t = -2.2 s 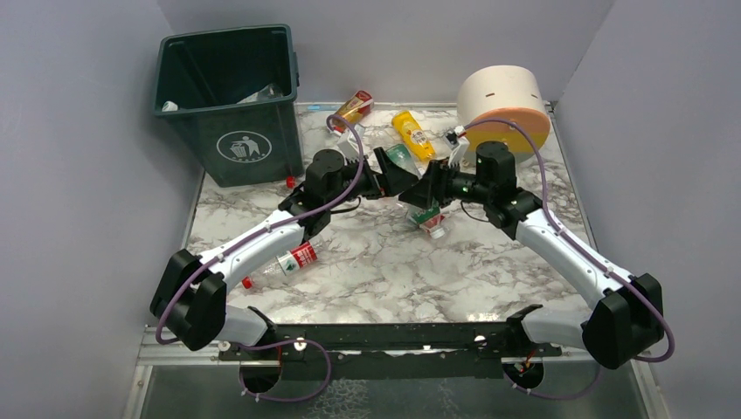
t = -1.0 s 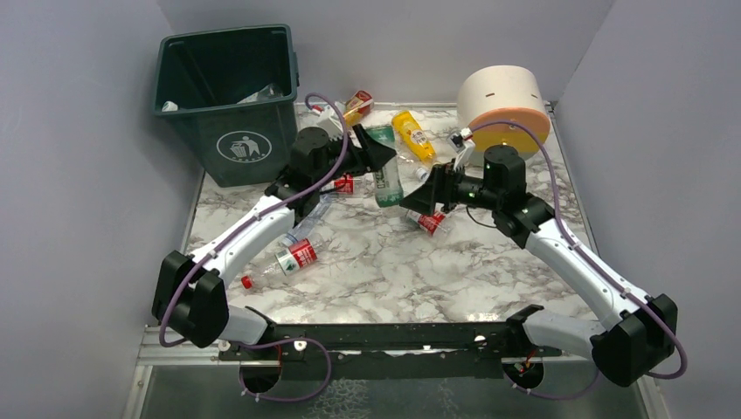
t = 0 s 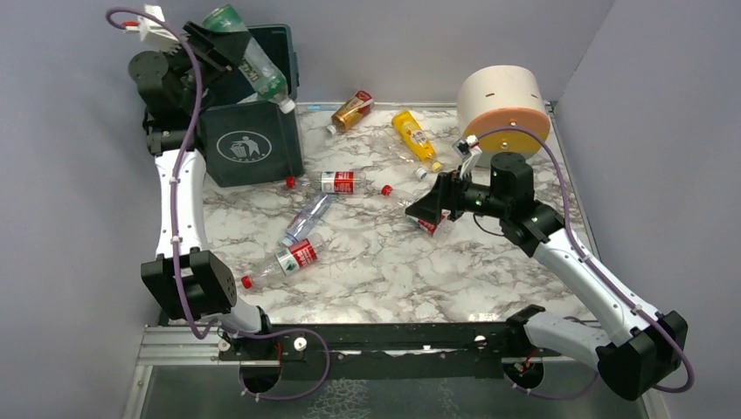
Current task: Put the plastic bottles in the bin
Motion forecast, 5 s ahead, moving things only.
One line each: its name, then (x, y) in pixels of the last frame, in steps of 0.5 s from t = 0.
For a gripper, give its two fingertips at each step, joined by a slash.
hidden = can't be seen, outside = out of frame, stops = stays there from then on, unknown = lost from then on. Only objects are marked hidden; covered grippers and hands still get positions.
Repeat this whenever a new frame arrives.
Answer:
green-label plastic bottle: (248, 57) (231, 56) (232, 73) (265, 90) (271, 93) stops
bottle with red and blue label: (419, 214) (419, 214) (419, 214) (419, 214) (417, 212) (421, 206) (420, 198) (415, 189) (408, 188) (401, 187) (399, 186)
left gripper: (250, 36)/(235, 50) (229, 36)/(218, 52) (219, 40)/(212, 65) (220, 44)/(213, 74) (260, 70)/(241, 97) (337, 138)/(311, 154) (362, 166)/(336, 178) (378, 172)/(353, 183) (391, 174)/(366, 184) (405, 176)/(380, 185) (409, 174)/(387, 182)
right gripper: (404, 212)/(434, 225) (403, 214)/(433, 226) (403, 216)/(431, 228) (411, 220)/(433, 230) (424, 227)/(434, 231) (425, 234)/(436, 235) (424, 230)/(437, 233) (419, 224)/(435, 230) (412, 224)/(432, 230) (404, 223)/(429, 230) (403, 225)/(430, 232)

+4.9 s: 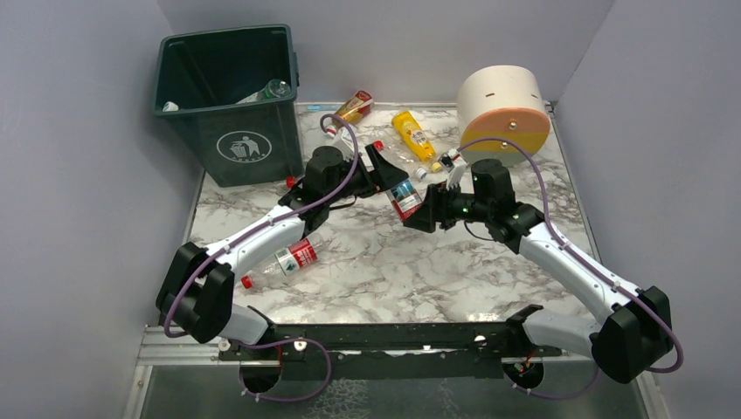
bottle with red and blue label: (398, 186) (399, 185) (383, 153) (301, 74) (236, 57) (233, 79) (226, 106) (221, 109) stops
left gripper: (409, 175)/(386, 183) (410, 172)/(391, 176) (388, 134)/(369, 142) (305, 59)/(288, 70) (237, 42)/(224, 57) (237, 59)/(221, 80) (235, 84)/(222, 108) (259, 124)/(240, 147) (283, 146)/(261, 167) (291, 147)/(269, 168) (303, 149)/(279, 168)
right gripper: (403, 225)/(430, 231) (403, 225)/(431, 233) (409, 221)/(437, 235) (410, 222)/(437, 235) (409, 222)/(435, 235) (405, 222)/(429, 231) (403, 204)/(422, 208) (406, 192)/(423, 188) (406, 182)/(422, 178) (413, 179)/(424, 176) (413, 185)/(423, 183)

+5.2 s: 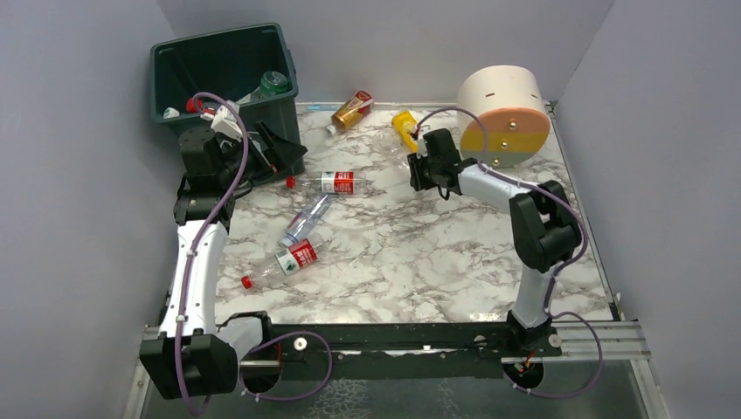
clear unlabelled bottle with white cap: (398, 154) (391, 148) (383, 144) (374, 146) (369, 157) (369, 156) (366, 144) (355, 115) (291, 66) (239, 51) (219, 58)
left gripper: (308, 149)/(284, 168) (318, 149)/(293, 168) (331, 150)/(304, 169) (360, 159)/(333, 176) (377, 159)/(354, 174) (379, 155)/(359, 168) (375, 143)/(357, 153) (364, 114)/(348, 122) (303, 64)/(287, 74) (251, 49)/(237, 61) (225, 42)/(215, 60)
right gripper: (413, 188)/(423, 186) (408, 185)/(421, 188) (401, 183)/(419, 190) (396, 185)/(414, 191) (393, 196)/(411, 199) (392, 200)/(416, 204) (393, 202)/(421, 209) (398, 205)/(426, 215) (399, 213)/(428, 223) stops

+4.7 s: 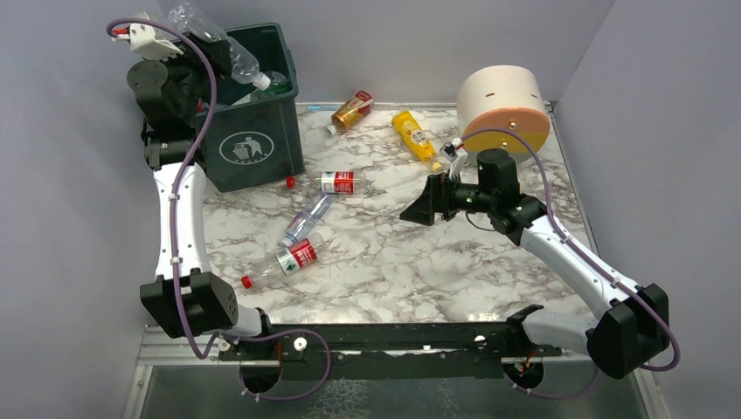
clear unlabelled bottle with white cap: (218, 45) (222, 68) (225, 88) (216, 102) stops
yellow bottle: (415, 138) (415, 138) (415, 138) (415, 138) (415, 138) (415, 138) (416, 138) (418, 143) (412, 144) (387, 155) (375, 166)
left gripper: (229, 43)/(217, 56) (223, 40)/(215, 61) (216, 31)/(211, 61) (239, 57)/(224, 90) (284, 115)/(262, 140) (301, 128)/(277, 150) (312, 133)/(287, 154) (328, 142)/(301, 160) (350, 158)/(324, 173) (371, 160)/(347, 176) (382, 160)/(360, 175)
right gripper: (399, 216)/(428, 225) (399, 216)/(427, 224) (400, 211)/(425, 220) (409, 193)/(425, 198) (417, 183)/(434, 180) (421, 179)/(436, 176) (425, 177)/(436, 175) (426, 182)/(437, 183) (421, 186)/(434, 192) (404, 199)/(420, 205) (392, 212)/(411, 217)

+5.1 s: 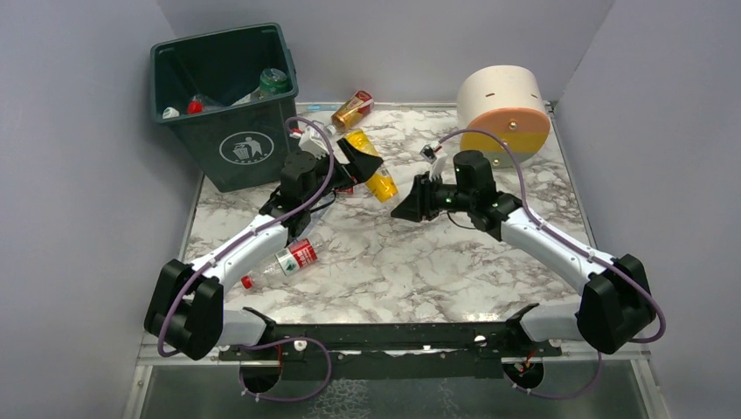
yellow bottle: (373, 168) (351, 137) (325, 102) (298, 69) (257, 68) (220, 68) (233, 100) stops
left gripper: (383, 160)/(362, 175) (362, 130)/(342, 143) (337, 97)/(318, 107) (311, 64)/(293, 73) (268, 58)/(251, 70) (227, 52)/(212, 69) (228, 55)/(215, 85) (232, 57)/(218, 88) (257, 102)/(235, 130) (258, 113)/(236, 139) (262, 118)/(240, 146)
right gripper: (390, 214)/(410, 219) (393, 217)/(415, 224) (396, 220)/(420, 228) (398, 222)/(425, 233) (396, 223)/(423, 233) (395, 225)/(421, 234) (392, 224)/(417, 232) (379, 213)/(403, 217) (359, 188)/(378, 193) (355, 182)/(372, 194) (351, 175)/(367, 194)

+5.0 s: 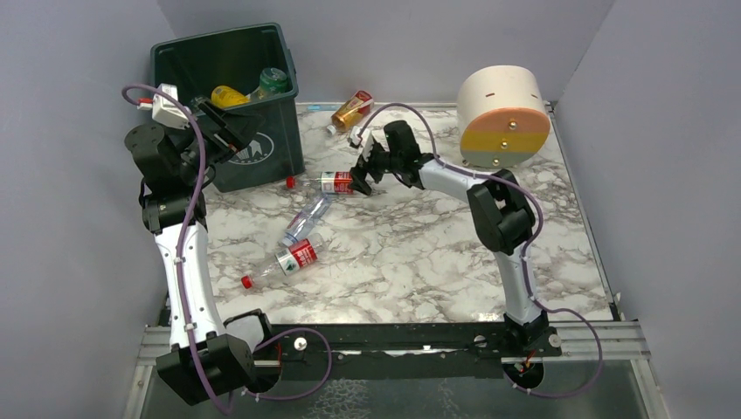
bottle with red and white label: (329, 182) (329, 182) (330, 185) (343, 179) (357, 162) (360, 151) (363, 143) (363, 147) (365, 146) (350, 119) (268, 57)
left gripper: (262, 118)/(240, 146) (264, 124)/(243, 153) (264, 125)/(243, 154) (264, 126)/(243, 154) (272, 127)/(250, 156) (316, 130)/(292, 153) (358, 132)/(334, 151) (369, 132)/(348, 148) (374, 130)/(353, 144) (357, 103)/(338, 117) (275, 40)/(259, 56)
right gripper: (351, 175)/(367, 194) (353, 178)/(360, 201) (358, 179)/(360, 201) (369, 177)/(373, 201) (383, 164)/(382, 191) (392, 158)/(382, 185) (400, 156)/(381, 183) (400, 164)/(379, 189) (402, 168)/(379, 191) (404, 170)/(382, 192) (406, 182)/(384, 205)

